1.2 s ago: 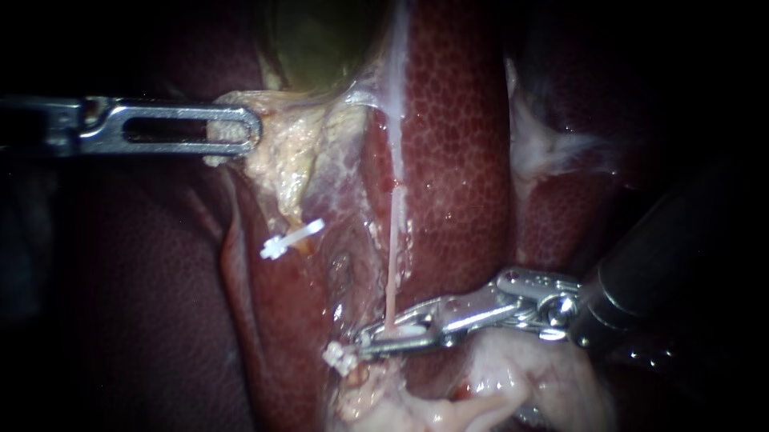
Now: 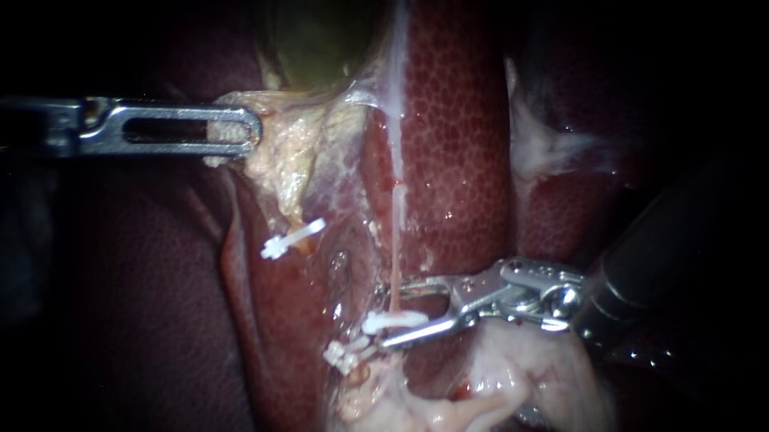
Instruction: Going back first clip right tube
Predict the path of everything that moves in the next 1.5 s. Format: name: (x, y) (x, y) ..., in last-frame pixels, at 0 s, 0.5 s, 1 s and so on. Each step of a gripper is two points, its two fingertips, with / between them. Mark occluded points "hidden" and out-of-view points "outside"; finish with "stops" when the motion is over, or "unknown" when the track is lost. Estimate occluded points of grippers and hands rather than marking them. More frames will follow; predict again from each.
right gripper: (380, 290)/(377, 344) (427, 247)/(428, 308) (482, 205)/(482, 275) (481, 210)/(484, 283)

